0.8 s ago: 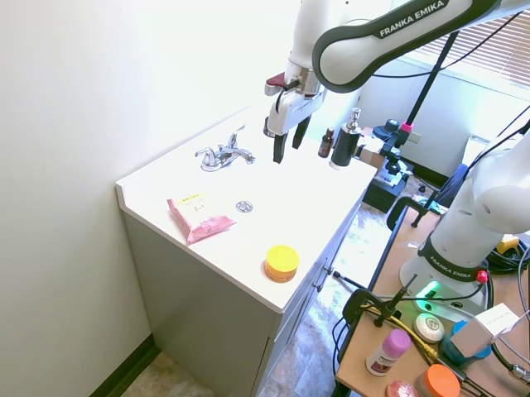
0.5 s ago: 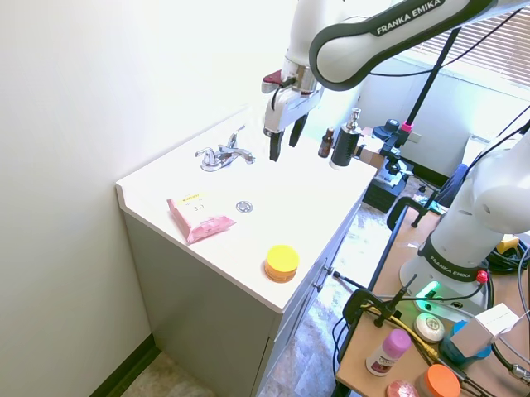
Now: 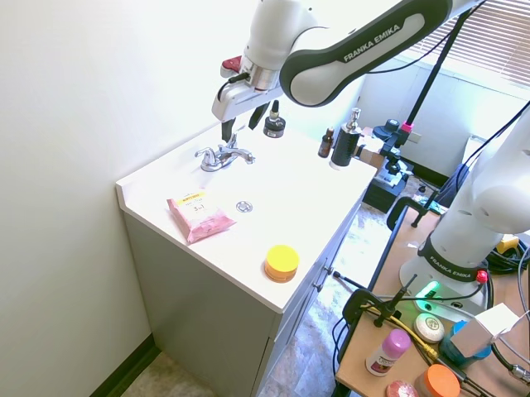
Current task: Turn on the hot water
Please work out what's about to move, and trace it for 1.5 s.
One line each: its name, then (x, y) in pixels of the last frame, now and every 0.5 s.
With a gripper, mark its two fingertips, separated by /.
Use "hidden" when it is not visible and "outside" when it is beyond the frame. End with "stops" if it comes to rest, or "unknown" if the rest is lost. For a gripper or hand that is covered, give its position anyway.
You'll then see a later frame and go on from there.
robot gripper: (226, 141)/(251, 128) (200, 139)/(227, 129) (196, 150)/(222, 139) (208, 158)/(232, 145)

